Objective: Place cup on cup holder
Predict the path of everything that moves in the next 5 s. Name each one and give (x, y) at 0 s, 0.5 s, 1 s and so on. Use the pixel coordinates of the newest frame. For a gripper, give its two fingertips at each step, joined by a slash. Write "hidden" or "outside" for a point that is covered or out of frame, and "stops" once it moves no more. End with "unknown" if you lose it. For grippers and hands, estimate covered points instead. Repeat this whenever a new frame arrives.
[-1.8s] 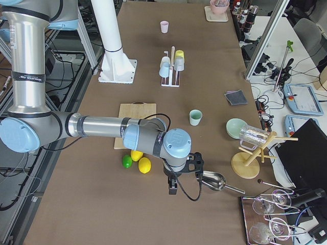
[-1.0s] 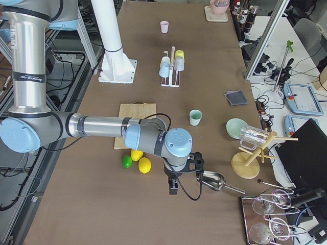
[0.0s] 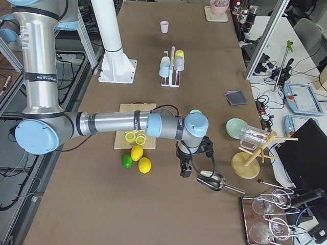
robot's left gripper: outside/(181, 1) outside/(183, 3) outside/(186, 2) outside/(188, 2) (191, 0)/(184, 6) (185, 5)/(177, 9) (179, 11)/(170, 13) (174, 17)/(165, 18) (172, 20)/(163, 21) (172, 22)/(163, 23) (172, 25)/(163, 26)
robot's right gripper: (178, 157)/(182, 174) (182, 145)/(189, 161) (187, 132)/(193, 146) (187, 118)/(194, 131) (194, 111)/(201, 122) (199, 106)/(207, 117) (200, 102)/(208, 112) (197, 101)/(205, 110) (198, 105)/(207, 114) (201, 108)/(209, 116) (201, 106)/(210, 116)

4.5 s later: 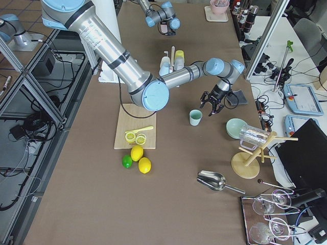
robot's right gripper: (201, 108)/(209, 116) (201, 106)/(210, 116) (195, 105)/(204, 114) (196, 107)/(207, 114) (193, 106)/(204, 113) (192, 107)/(203, 114) (190, 110)/(202, 116) (189, 112)/(202, 118) (189, 115)/(201, 121) (189, 117)/(200, 122) (192, 118)/(201, 122)

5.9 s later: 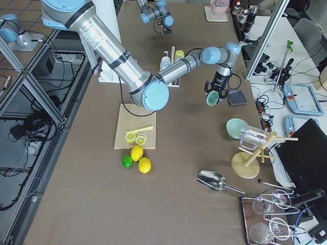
mint green cup: (213, 98) hidden hidden hidden hidden hidden (201, 58) (197, 57) (193, 57) (190, 56) (188, 55)
pink cup: hidden hidden hidden hidden (192, 9) (191, 14) (189, 17) (185, 17) (181, 17) (176, 20) (172, 26)
robot's left gripper: (166, 22)/(160, 23) (174, 15)/(167, 17) (186, 12)/(179, 14) (194, 7)/(187, 10) (197, 8)/(189, 12) (195, 15)/(188, 19) (194, 19)/(187, 23) (194, 18)/(186, 22) (189, 18)/(181, 21) (177, 21)/(167, 23) (171, 29)/(162, 30)
robot's right gripper: (207, 99)/(216, 103) (208, 80)/(217, 86) (210, 72)/(218, 77) (208, 67)/(217, 72) (207, 67)/(217, 71) (201, 64)/(210, 67) (195, 59)/(204, 62) (189, 59)/(198, 62) (187, 61)/(195, 63) (186, 56)/(195, 57) (183, 55)/(192, 55)

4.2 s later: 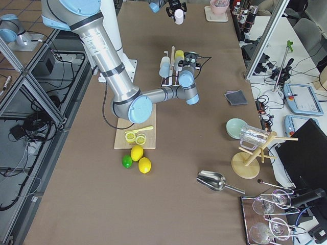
mint green cup: (192, 57) (190, 55) (187, 54) (185, 54) (183, 55) (182, 57) (182, 59) (181, 61) (180, 65) (180, 69) (180, 70)
pink cup: (179, 17) (174, 23) (170, 29) (167, 35) (167, 38) (167, 41) (166, 43) (166, 45) (165, 46) (165, 47) (165, 50)
robot's left gripper: (184, 20)/(175, 22) (173, 25)/(164, 26) (171, 32)/(162, 33) (172, 37)/(163, 38) (172, 41)/(163, 42) (171, 44)/(162, 45) (172, 46)/(164, 47) (171, 48)/(162, 49) (171, 49)/(162, 50) (170, 50)/(161, 51) (172, 48)/(160, 50)
robot's right gripper: (187, 60)/(196, 61) (185, 54)/(194, 55) (183, 55)/(192, 56) (181, 55)/(190, 56) (179, 57)/(187, 58) (176, 59)/(185, 60) (176, 61)/(185, 62) (176, 61)/(185, 62) (174, 62)/(187, 63) (177, 65)/(190, 67) (187, 78)/(200, 81)

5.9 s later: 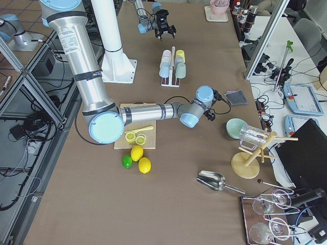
robot's left gripper: (174, 39)/(163, 41) (183, 35)/(173, 39) (193, 33)/(184, 38) (197, 28)/(189, 36) (196, 25)/(189, 33) (192, 22)/(187, 29) (188, 9)/(186, 15) outside/(183, 2) outside outside outside
robot's right gripper: (198, 110)/(209, 119) (198, 127)/(205, 139) (193, 142)/(195, 157) (187, 154)/(184, 172) (184, 159)/(181, 176) (182, 153)/(179, 170) (181, 154)/(177, 171) (181, 157)/(176, 174) stops

